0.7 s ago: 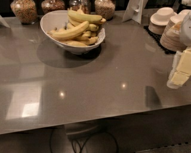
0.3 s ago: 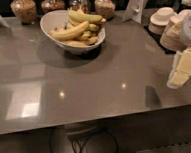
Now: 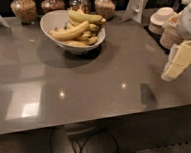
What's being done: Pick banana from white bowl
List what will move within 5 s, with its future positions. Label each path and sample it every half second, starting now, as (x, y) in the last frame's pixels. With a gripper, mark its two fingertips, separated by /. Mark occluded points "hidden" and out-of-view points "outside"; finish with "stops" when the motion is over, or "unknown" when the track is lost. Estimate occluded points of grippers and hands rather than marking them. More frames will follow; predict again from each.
robot gripper with cream fingers: (166, 78)/(163, 26) (152, 62)/(150, 11) (141, 51)/(141, 3) (133, 44)/(134, 0) (125, 40)/(126, 0) (115, 39)/(110, 0) (106, 41)/(96, 3) (98, 42)/(85, 7) (91, 41)/(78, 10) (85, 40)/(73, 12) (83, 41)/(73, 18)

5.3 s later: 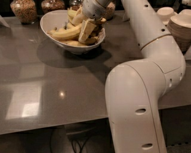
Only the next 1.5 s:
yellow banana: (72, 32) (75, 30) (77, 28) (79, 26)
robot gripper with cream fingers: (81, 41)/(74, 23) (84, 37)/(78, 22) (86, 34)/(82, 22) (87, 32)/(84, 22)

